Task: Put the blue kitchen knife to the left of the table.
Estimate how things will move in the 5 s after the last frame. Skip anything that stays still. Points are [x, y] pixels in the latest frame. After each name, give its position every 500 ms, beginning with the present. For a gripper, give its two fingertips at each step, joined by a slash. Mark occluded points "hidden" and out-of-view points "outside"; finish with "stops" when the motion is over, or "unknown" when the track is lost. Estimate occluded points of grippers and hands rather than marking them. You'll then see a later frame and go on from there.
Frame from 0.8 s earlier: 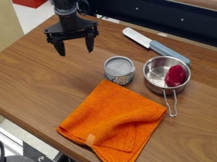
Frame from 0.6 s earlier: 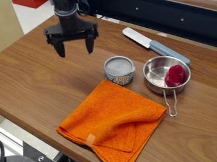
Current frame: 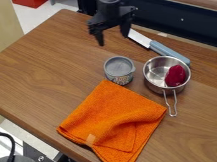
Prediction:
blue-handled kitchen knife: [156, 47] [156, 47] [156, 47] [156, 47] [156, 47] [155, 47] [153, 42] [149, 33] [130, 34] [103, 45] [76, 56]
black robot gripper: [102, 46]/[125, 37] [130, 49]/[151, 39] [143, 51]/[163, 42] [152, 55]/[170, 45] [155, 56]/[168, 48] [155, 56]/[164, 49] [155, 51]/[161, 43] [152, 41]/[155, 34] [131, 43]/[136, 37] [101, 52]/[108, 50] [71, 62]/[80, 63]

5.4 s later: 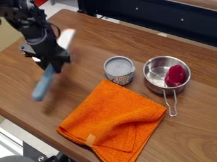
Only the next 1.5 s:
blue-handled kitchen knife: [54, 64] [52, 74] [54, 79] [54, 79]
black robot gripper: [46, 70]/[58, 73] [43, 76]/[54, 82] [43, 78]/[60, 84] [38, 68]/[58, 72]

